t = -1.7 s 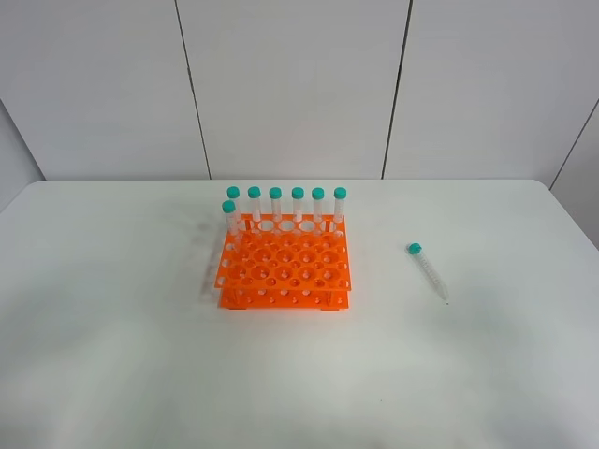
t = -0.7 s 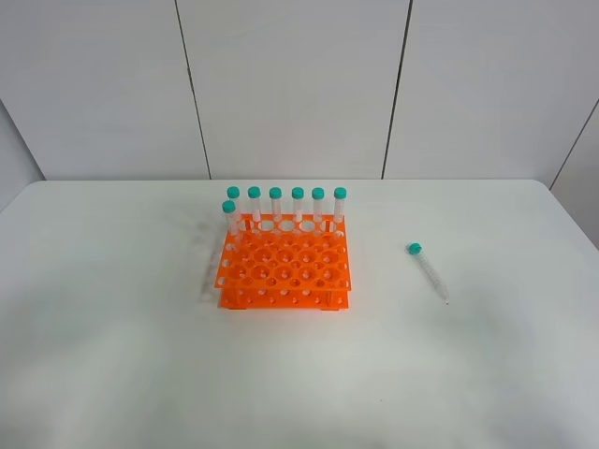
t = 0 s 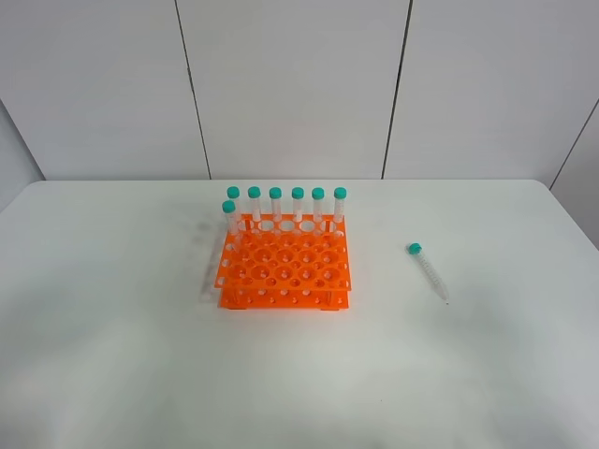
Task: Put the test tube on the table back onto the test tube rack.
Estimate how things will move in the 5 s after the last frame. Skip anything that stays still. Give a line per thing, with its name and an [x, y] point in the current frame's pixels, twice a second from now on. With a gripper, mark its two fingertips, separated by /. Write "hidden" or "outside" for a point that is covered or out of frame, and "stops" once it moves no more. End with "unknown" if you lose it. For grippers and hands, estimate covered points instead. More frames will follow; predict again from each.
right gripper: outside outside outside [516, 174]/[513, 159] [479, 204]/[476, 188] [442, 235]/[438, 217] [430, 256]/[438, 241] [427, 273]/[453, 263] [426, 286]/[462, 280] [425, 290]/[460, 284] [424, 292]/[460, 286]

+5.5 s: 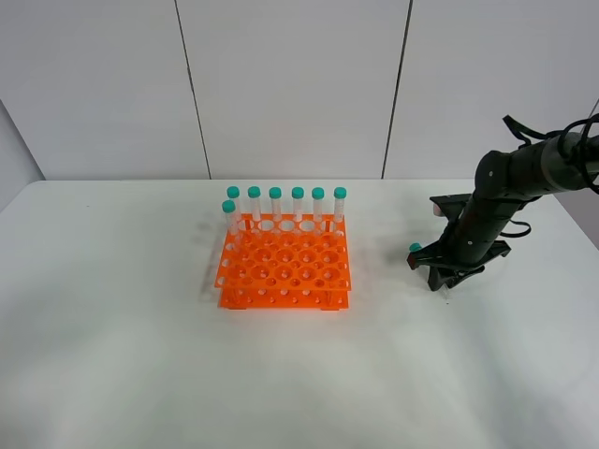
clear test tube with green cap: [431, 271] [432, 263] [435, 251] [450, 185] [465, 118] [473, 42] [396, 31] [309, 30] [241, 131] [202, 157] [171, 158]
right gripper: [434, 289]/[447, 286] [435, 282]/[448, 279] [437, 270]/[449, 267] [450, 206]/[462, 202] [463, 142]/[474, 137] [469, 71]/[476, 61] [395, 64]/[401, 53] [310, 67]/[317, 56] [249, 162]/[260, 150] [209, 191]/[223, 177] [176, 198]/[193, 182]

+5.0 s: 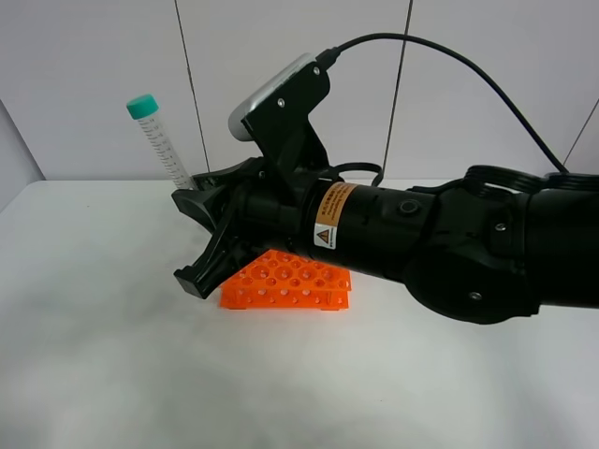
clear test tube with green cap: [171, 158] [170, 179] [171, 214] [171, 218] [172, 219] [218, 221] [225, 219] stops
left gripper: outside outside outside outside outside outside outside outside outside [13, 282]/[0, 229] [118, 220]/[73, 172]
right gripper: [176, 198]/[193, 182] [175, 213]/[193, 197] [176, 244]/[192, 228] [176, 248]/[192, 232] [179, 248]/[194, 232] [221, 250]/[238, 236] [227, 250]/[244, 237] stops

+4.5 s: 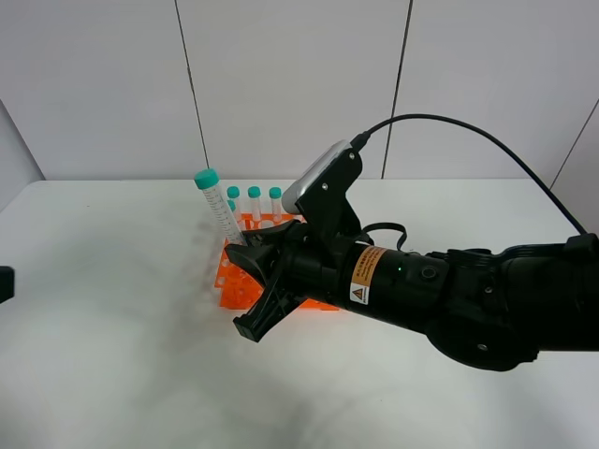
clear test tube with green cap: [226, 219] [225, 220] [225, 220] [225, 220] [226, 220] [226, 217] [226, 215] [222, 209] [217, 202] stops
left gripper: [13, 282]/[0, 229] [122, 218]/[76, 169] [187, 193]/[128, 150] [217, 199]/[162, 163] [239, 203]/[192, 174] [232, 197]/[203, 178] [225, 190]/[214, 182] [222, 182]/[213, 174] [218, 173]/[210, 166] stops
right gripper: [227, 250]/[244, 237] [227, 250]/[244, 236] [227, 250]/[243, 236] [227, 250]/[243, 235] [227, 250]/[243, 235] [227, 247]/[244, 232] [227, 245]/[244, 230] [218, 257]/[240, 231] [212, 278]/[241, 237] [219, 290]/[257, 241] [254, 292]/[298, 243]

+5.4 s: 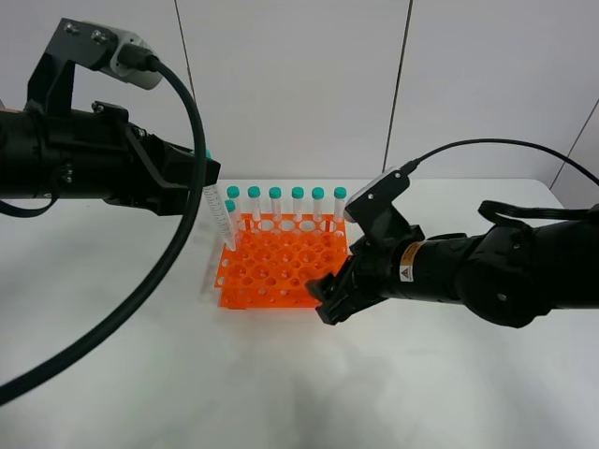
clear test tube with green cap: [217, 202] [217, 202] [217, 202] [217, 203] [216, 199] [215, 196] [215, 196] [215, 196] [215, 196] [215, 196] [211, 188]
left gripper: [218, 173]/[210, 166] [218, 173]/[210, 166] [218, 173]/[210, 166] [219, 174]/[210, 167] [217, 170]/[209, 163] [216, 167]/[208, 160] [216, 167]/[208, 160] [216, 167]/[208, 160] [216, 167]/[208, 160] [216, 167]/[208, 160] [213, 159]/[204, 152]
right gripper: [308, 285]/[351, 249] [375, 262]/[388, 253] [443, 244]/[453, 229] [491, 210]/[504, 193] outside outside outside outside outside outside outside

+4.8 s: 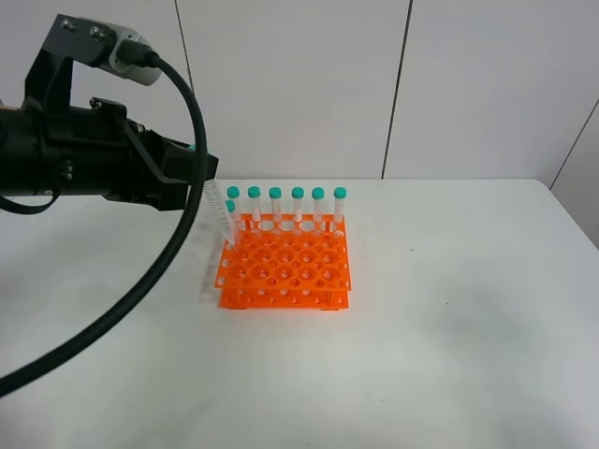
clear test tube with green cap: [215, 196] [206, 178] [197, 160] [210, 137] [240, 153] [259, 176] [248, 184] [247, 201] [250, 197] [250, 197] [250, 202]
left gripper: [216, 167]/[208, 160] [210, 151]/[201, 144] [203, 134]/[194, 127] [216, 113]/[205, 108] [244, 132]/[234, 128] [263, 158]/[253, 155] [252, 166]/[242, 162] [251, 182]/[242, 178] [253, 178]/[244, 174] [255, 178]/[246, 174] [256, 183]/[247, 179]

